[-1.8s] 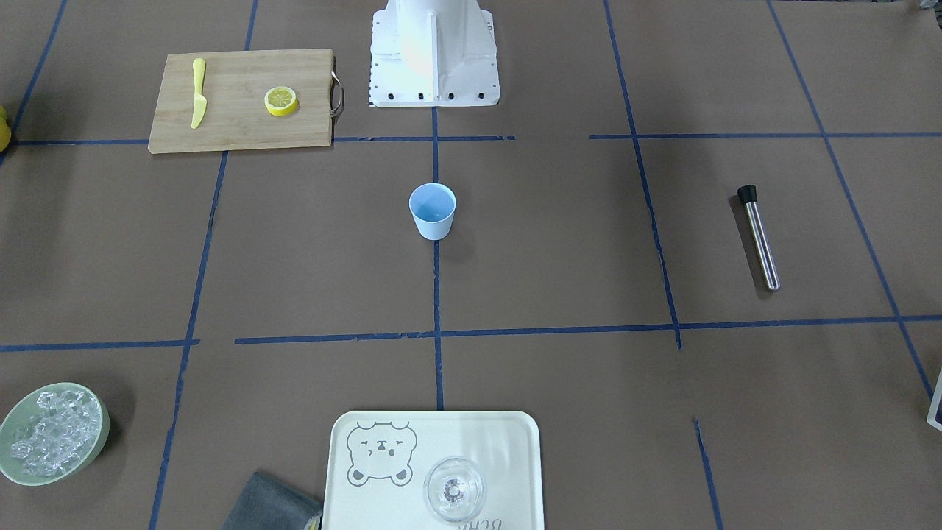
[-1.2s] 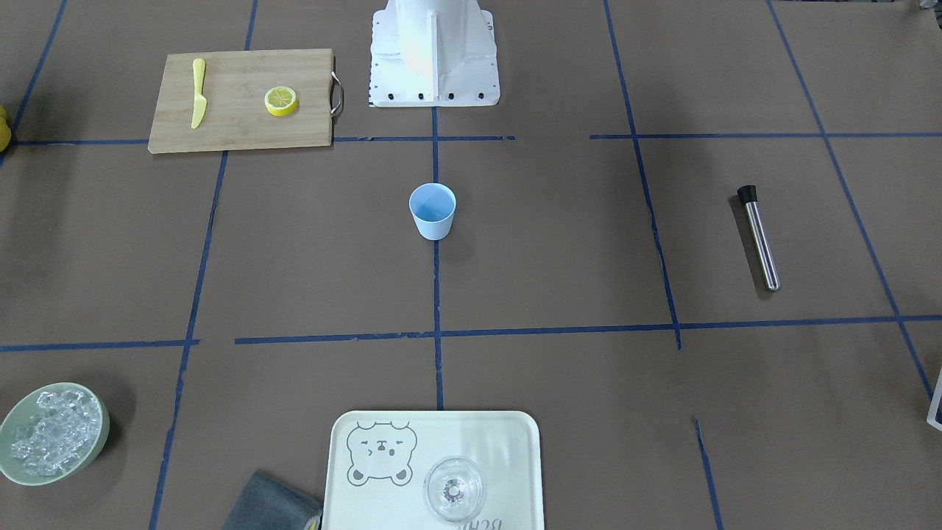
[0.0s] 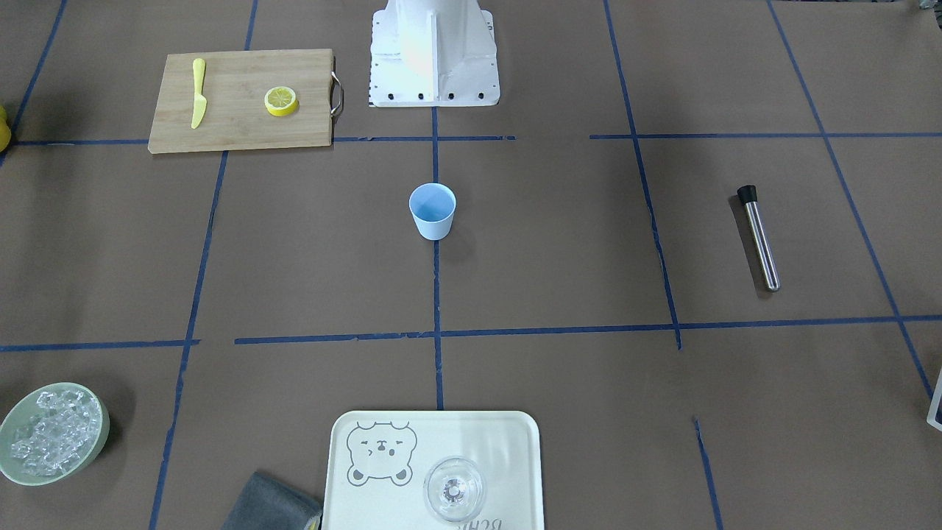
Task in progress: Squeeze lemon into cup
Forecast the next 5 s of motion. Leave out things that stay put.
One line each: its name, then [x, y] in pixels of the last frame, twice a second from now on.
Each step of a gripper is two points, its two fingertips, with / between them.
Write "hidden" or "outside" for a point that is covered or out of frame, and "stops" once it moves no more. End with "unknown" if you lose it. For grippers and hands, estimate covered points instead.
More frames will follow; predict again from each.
robot's right gripper: outside [89, 160]/[39, 172] [220, 126]/[172, 131] [282, 102]/[237, 108] [295, 101]/[250, 105] [299, 101]/[255, 104] [297, 102]/[254, 104] [300, 101]/[258, 104] [301, 103]/[263, 105] stops

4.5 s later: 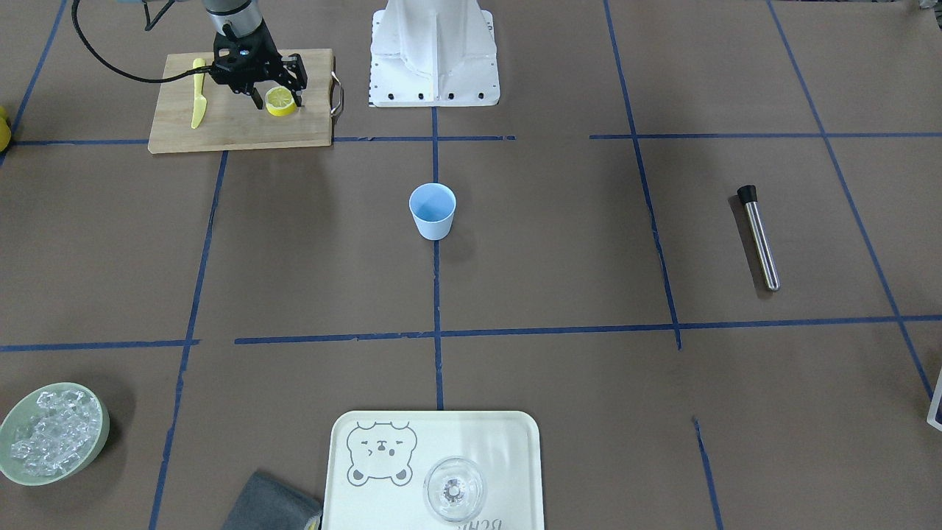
yellow lemon slice: [280, 100] [279, 99] [278, 98] [277, 97] [284, 94] [294, 93] [339, 126] [384, 158] [427, 190] [428, 199] [430, 208]
robot's right gripper: [298, 106]/[262, 108] [296, 108]/[263, 110] [294, 110]/[266, 112] [292, 109]/[268, 110] [289, 105]/[265, 107] [313, 107]/[289, 109] [376, 139]/[350, 141] [425, 189]/[397, 187] [444, 207]/[416, 204] [447, 210]/[414, 206] [445, 206]/[405, 201]

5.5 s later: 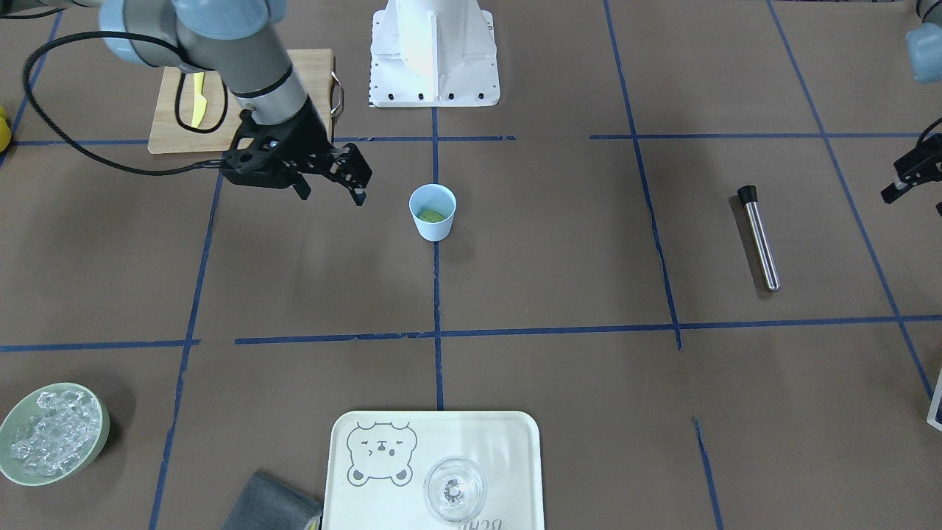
steel muddler with black tip: [758, 237] [758, 237] [758, 237] [758, 237] [758, 237] [758, 237] [752, 232] [741, 223] [726, 212] [619, 182] [511, 152]
robot's left gripper: [922, 223]/[872, 210] [833, 262]/[786, 257] [802, 268]/[758, 264] [790, 269]/[749, 264] [780, 269]/[740, 265] [773, 270]/[744, 268] [770, 270]/[746, 268] [761, 269]/[746, 267] [728, 245]/[712, 240] [610, 194]/[593, 183] [508, 165]/[493, 150]
robot's right gripper: [362, 204]/[312, 198] [244, 202]/[190, 199] [222, 197]/[167, 194] [221, 195]/[166, 193] [221, 195]/[166, 193] [223, 195]/[168, 193] [222, 195]/[167, 193] [222, 194]/[167, 192] [220, 192]/[166, 189] [206, 193]/[152, 189] [183, 198]/[128, 193]

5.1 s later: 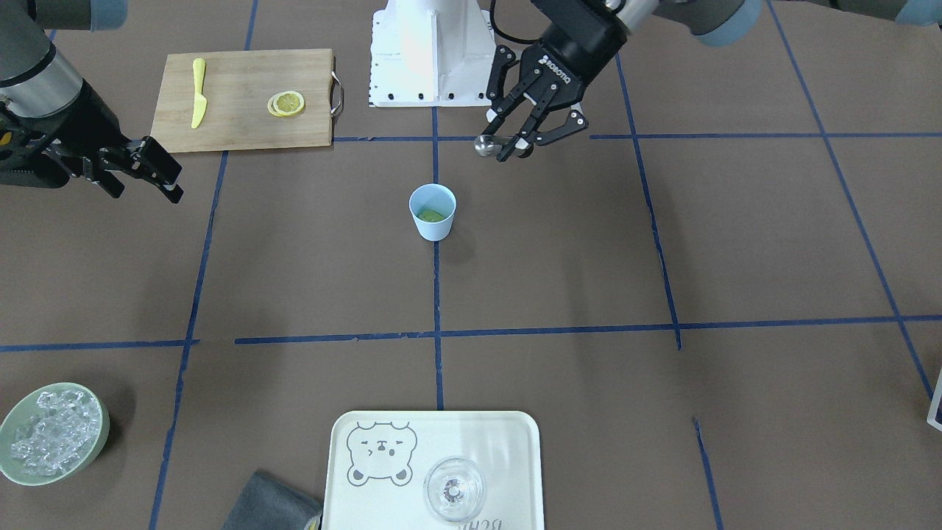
steel muddler with black tip: [493, 147] [467, 165] [441, 183] [427, 192] [425, 194] [422, 193] [418, 184] [430, 181] [468, 194] [507, 207] [560, 217]
robot's left gripper: [492, 163]/[477, 148] [437, 176]/[420, 164] [432, 189]/[415, 179] [426, 198]/[409, 189] [423, 201]/[407, 192] [420, 197]/[405, 189] [415, 185]/[399, 176] [400, 154]/[383, 143] [415, 166]/[397, 156] [479, 215]/[460, 207] [587, 241]/[569, 233]
robot's right gripper: [178, 199]/[123, 194] [165, 202]/[109, 197] stops

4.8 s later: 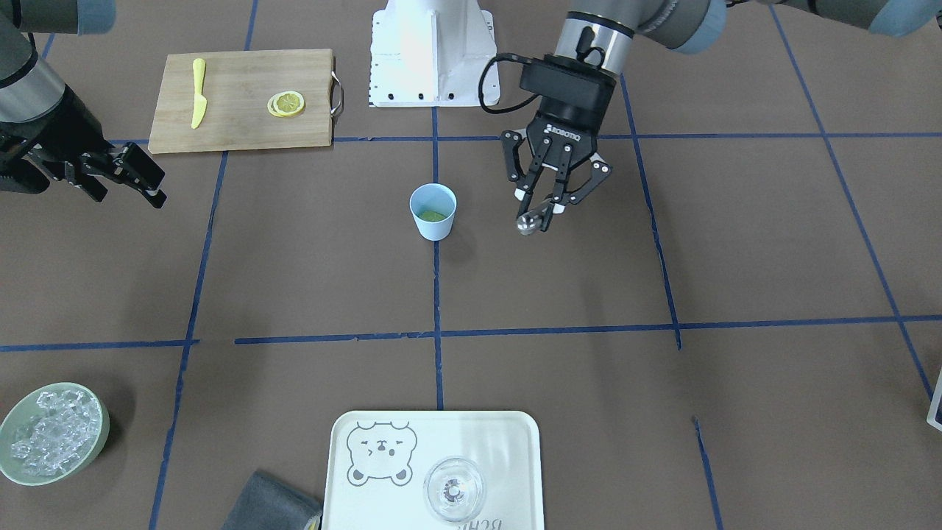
steel muddler with black tip: [531, 215] [606, 221] [681, 227] [757, 233] stops
robot's left gripper: [544, 235]/[525, 227] [684, 243]/[667, 239] [754, 259]/[738, 259] [764, 266]/[748, 266] [765, 267]/[749, 268] [764, 265]/[748, 265] [764, 265]/[749, 265] [765, 265]/[750, 265] [765, 265]/[749, 266] [779, 263]/[738, 265] [808, 257]/[755, 255]
robot's right gripper: [161, 204]/[105, 197] [159, 204]/[104, 197] [158, 203]/[102, 196] [157, 203]/[102, 196] [157, 203]/[102, 196] [158, 202]/[103, 195] [158, 202]/[103, 195] [158, 202]/[103, 195] [158, 202]/[103, 194] [158, 202]/[103, 195] [131, 202]/[75, 196]

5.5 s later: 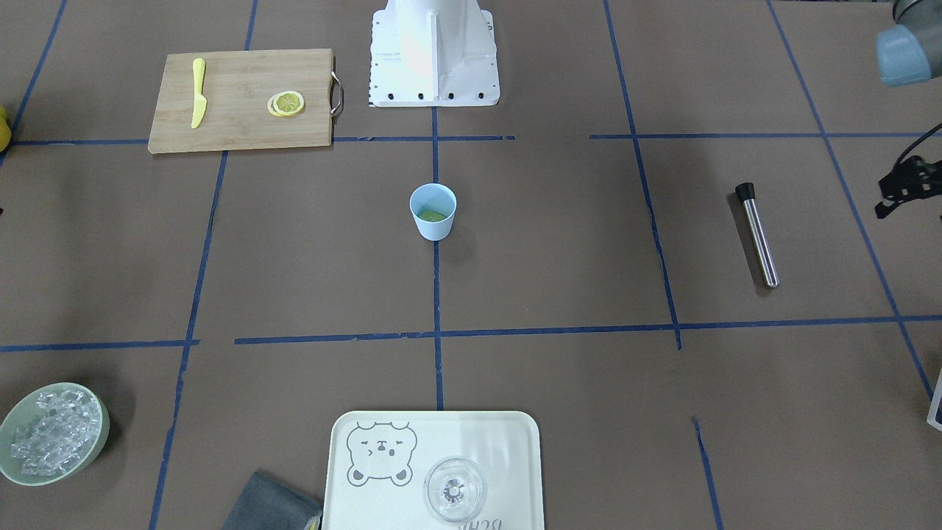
robot's left gripper: [930, 231]/[871, 221] outside/[941, 181] outside/[934, 167] outside/[936, 164] outside/[937, 164] outside/[936, 169] outside outside stops
robot's right gripper: [6, 215]/outside outside outside stops

